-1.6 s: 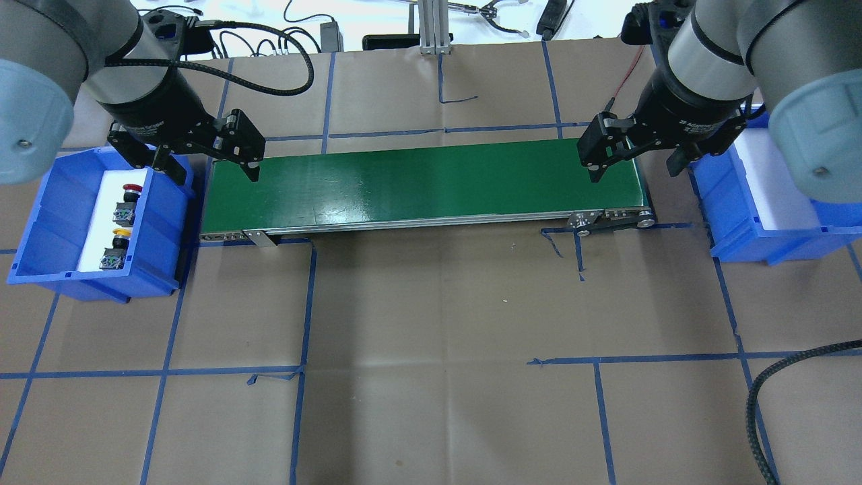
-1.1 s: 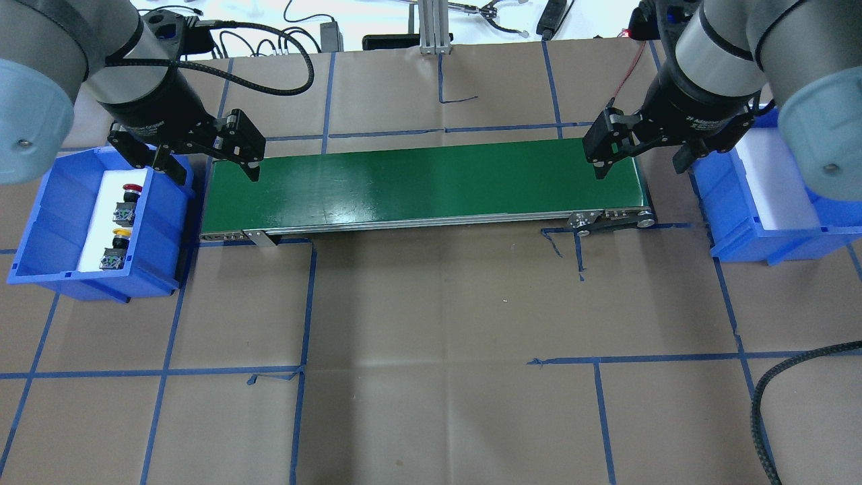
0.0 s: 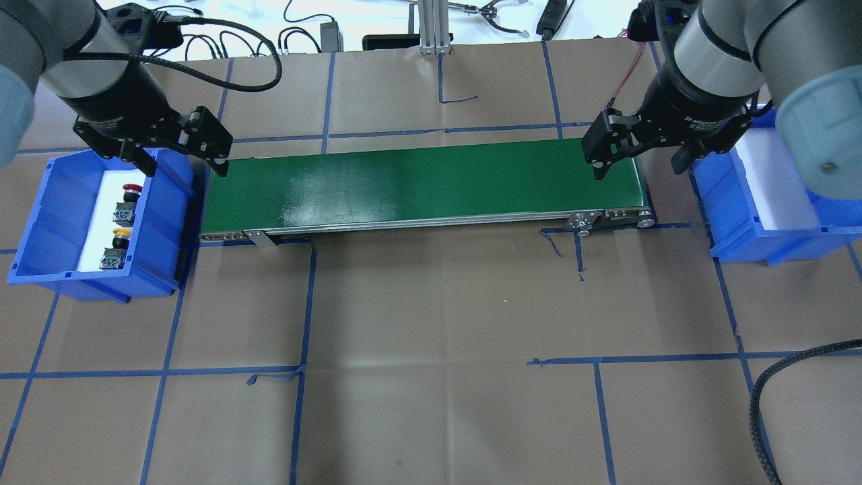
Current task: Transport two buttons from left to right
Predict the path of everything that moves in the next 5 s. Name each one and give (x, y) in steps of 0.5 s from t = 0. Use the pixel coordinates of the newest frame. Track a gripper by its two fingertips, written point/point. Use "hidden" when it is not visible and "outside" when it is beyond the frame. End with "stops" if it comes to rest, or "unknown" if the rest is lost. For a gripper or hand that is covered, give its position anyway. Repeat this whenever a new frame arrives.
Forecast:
yellow-capped push button: (116, 249) (116, 249) (116, 249) (116, 249) (116, 249) (116, 249) (116, 249) (108, 242) (88, 224) (63, 192) (112, 142)
robot's left gripper: (157, 168)/(223, 168) (35, 177)/(99, 176) outside/(37, 200) (7, 208)/(62, 206) (54, 226)/(104, 224) (83, 245)/(129, 243) (91, 250)/(134, 248) (101, 248)/(126, 247) (78, 221)/(99, 220) (44, 188)/(66, 187) (102, 137)/(125, 136)

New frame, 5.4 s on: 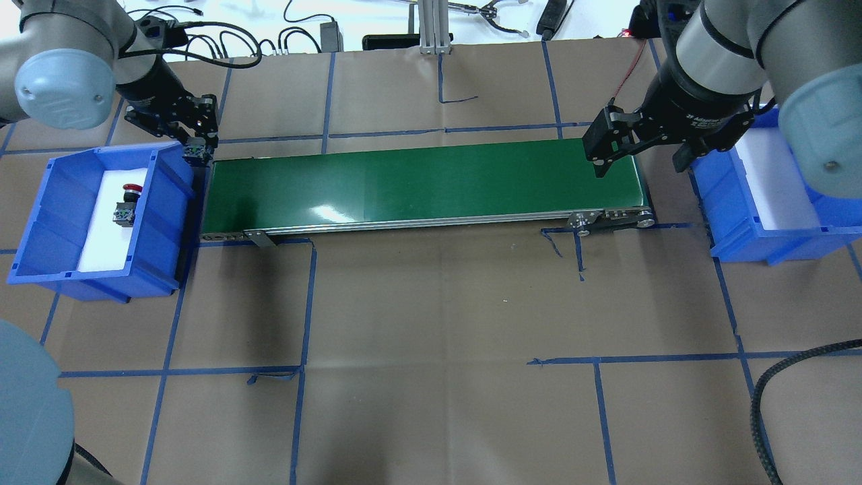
yellow-capped push button: (199, 145) (227, 176) (242, 187) (254, 187) (265, 187) (277, 187) (289, 186) (302, 185) (313, 185) (325, 183) (337, 183)
robot's left gripper: (188, 142)/(209, 140) (220, 177)/(240, 175) (234, 190)/(253, 187) (219, 176)/(259, 170) (200, 153)/(250, 145) (156, 129)/(210, 124) (68, 141)/(120, 140) (61, 162)/(109, 162) (85, 178)/(131, 178) (101, 196)/(145, 196) (105, 197)/(146, 198)

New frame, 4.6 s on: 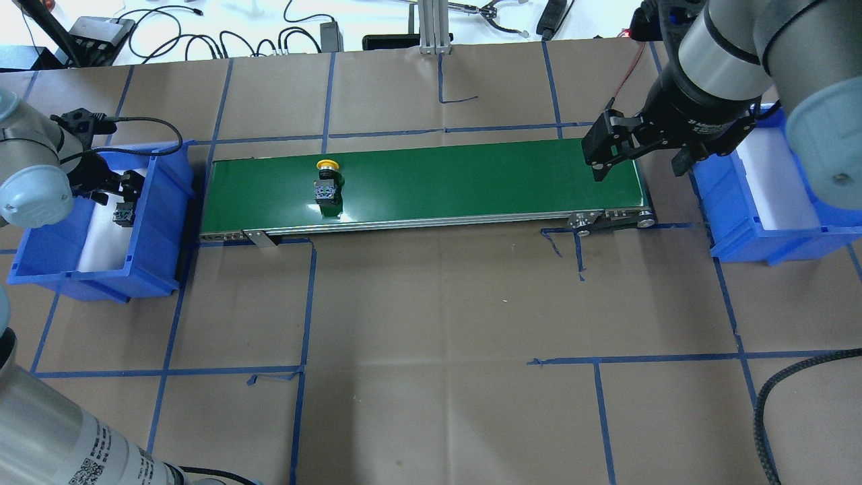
yellow-capped push button: (327, 183) (339, 182) (351, 181) (362, 181) (374, 180) (385, 179) (398, 179) (410, 177) (422, 176) (433, 176) (445, 175)
red-capped push button: (128, 205) (125, 202) (114, 196) (86, 177) (87, 158) (159, 146) (206, 158) (222, 176) (227, 184) (232, 185) (245, 187)
robot's left gripper: (103, 197)/(147, 198) (109, 197)/(144, 198) (107, 187)/(123, 187) (68, 164)/(86, 164) (68, 144)/(87, 144) (153, 133)/(171, 132) (201, 145)/(219, 143) (216, 168)/(233, 167) (219, 175)/(236, 174) (215, 175)/(239, 175) (195, 160)/(244, 159)

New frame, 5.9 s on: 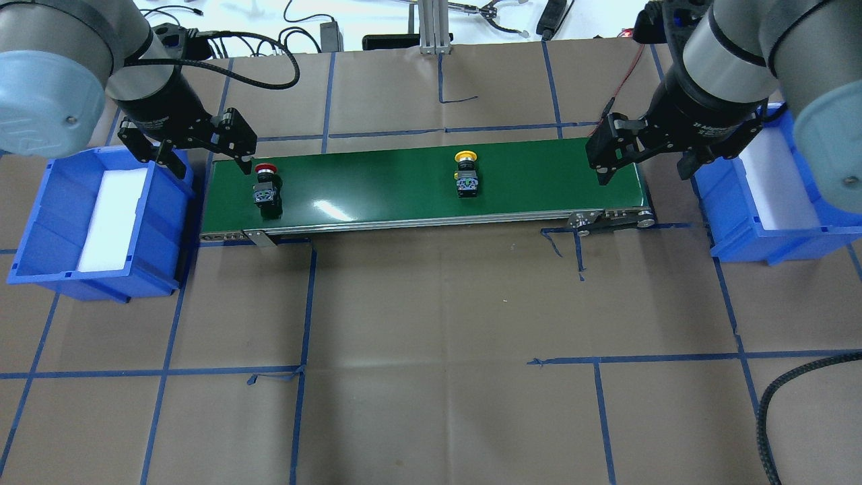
yellow-capped push button: (466, 174) (479, 173) (491, 172) (502, 171) (514, 170) (526, 170) (537, 169) (548, 168) (559, 168) (572, 166) (617, 152)
red-capped push button: (267, 187) (278, 186) (291, 186) (303, 185) (314, 185) (324, 184) (336, 183) (346, 183) (357, 182) (368, 181) (379, 180)
robot's right gripper: (603, 178)/(677, 173) (603, 178)/(677, 174) (603, 178)/(677, 174) (602, 178)/(675, 174) (597, 173)/(667, 169) (574, 140)/(632, 136) (557, 131)/(610, 128) (547, 155)/(596, 152) (543, 165)/(590, 162) (548, 174)/(582, 172) (590, 158)/(612, 157)

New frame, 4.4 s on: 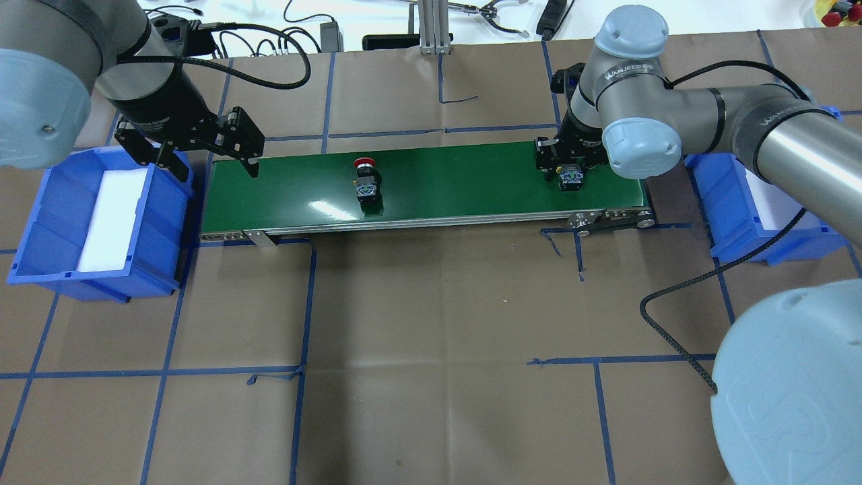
yellow-capped push button: (570, 167) (603, 155) (732, 127) (785, 137) (796, 162) (787, 190) (775, 207) stops
red-capped push button: (366, 181) (377, 180) (389, 179) (399, 178) (408, 178) (418, 177) (427, 176) (437, 176) (447, 175) (458, 174) (468, 174)
robot's right gripper: (545, 174)/(584, 172) (581, 162)/(603, 161) (711, 123)/(736, 121) (777, 142)/(798, 138) (785, 172)/(806, 168) (776, 201)/(797, 197) (758, 219)/(778, 216) (754, 209)/(800, 202) (788, 151)/(844, 145) (745, 93)/(808, 90) (632, 85)/(695, 86)

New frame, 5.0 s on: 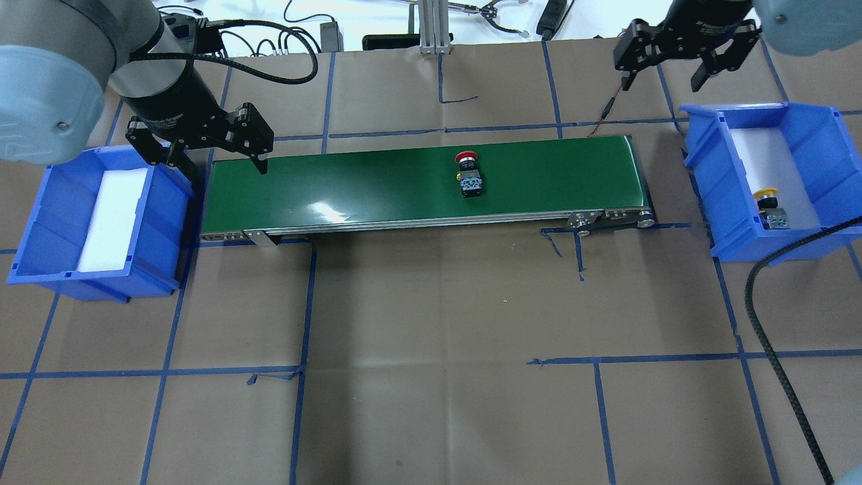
red-capped push button: (469, 174) (480, 172) (491, 172) (503, 171) (515, 170) (526, 170) (538, 169) (551, 168) (565, 168) (591, 162) (626, 137)
robot's right gripper: (628, 85)/(692, 87) (586, 101)/(647, 105) (578, 117)/(635, 121) (574, 135)/(629, 139) (568, 141)/(621, 146) (542, 147)/(590, 155) (539, 160)/(587, 168) (539, 167)/(585, 174) (547, 173)/(589, 177) (575, 174)/(597, 174) (648, 134)/(673, 131)

